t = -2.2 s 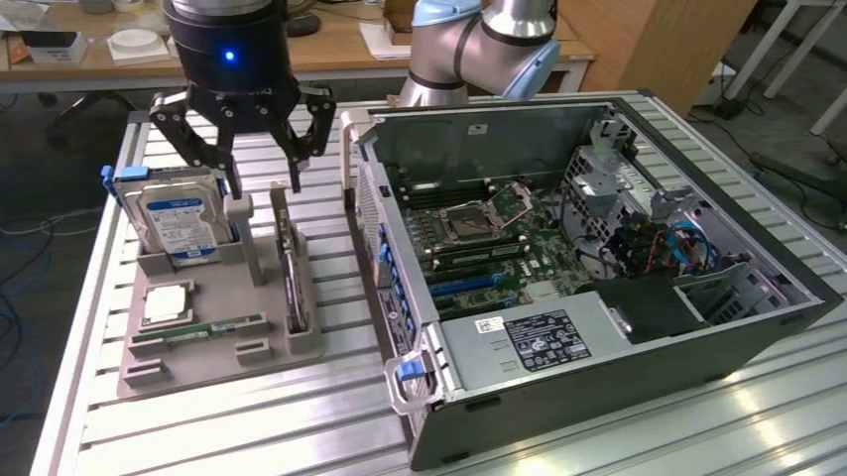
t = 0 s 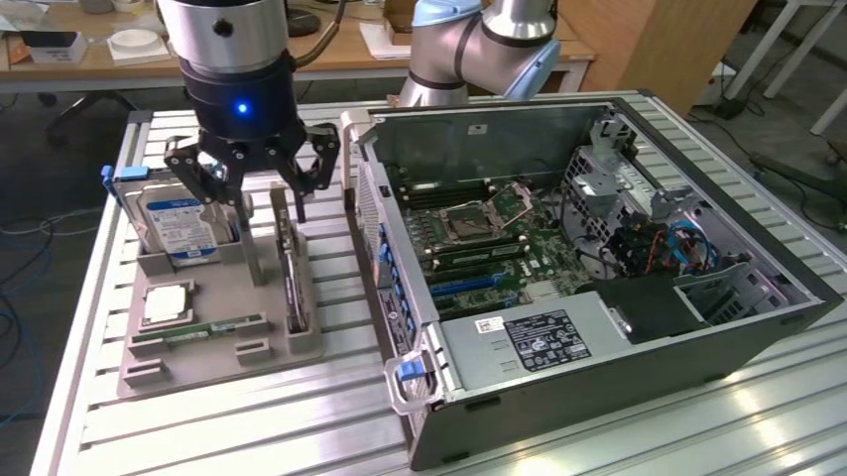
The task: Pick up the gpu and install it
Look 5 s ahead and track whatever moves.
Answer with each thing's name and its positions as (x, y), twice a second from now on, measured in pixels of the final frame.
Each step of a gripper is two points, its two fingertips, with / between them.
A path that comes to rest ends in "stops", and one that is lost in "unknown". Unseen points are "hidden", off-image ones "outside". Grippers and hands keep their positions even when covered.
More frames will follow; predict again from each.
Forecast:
gripper: (299, 221)/(249, 228) (300, 224)/(251, 232) (302, 230)/(253, 237) (303, 235)/(254, 243) (304, 240)/(256, 248) (304, 243)/(257, 251) (304, 244)/(258, 252) (305, 248)/(259, 256) (306, 253)/(261, 261) (307, 258)/(263, 266) (308, 262)/(264, 270)

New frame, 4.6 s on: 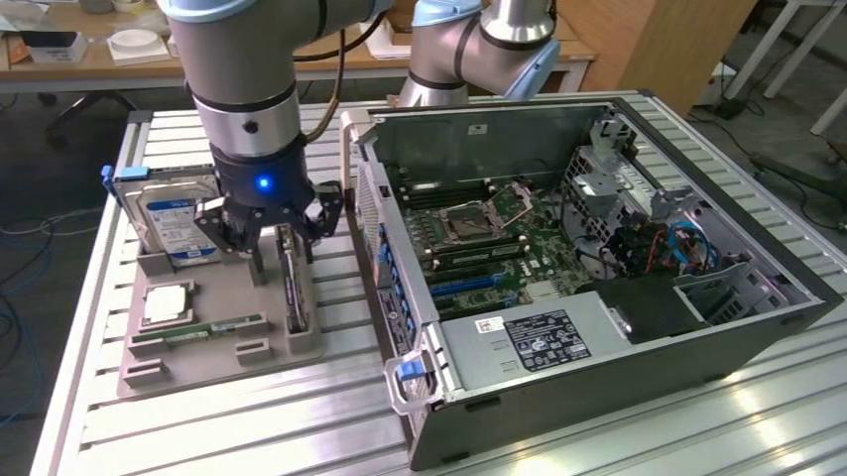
gripper: (307, 259)/(263, 267) (308, 263)/(264, 271) (308, 264)/(265, 271) (308, 265)/(266, 273) (309, 270)/(267, 278) (310, 274)/(268, 282) (310, 278)/(269, 286) (310, 278)/(269, 286) (310, 278)/(270, 286) (304, 280)/(275, 286) (301, 281)/(279, 285)

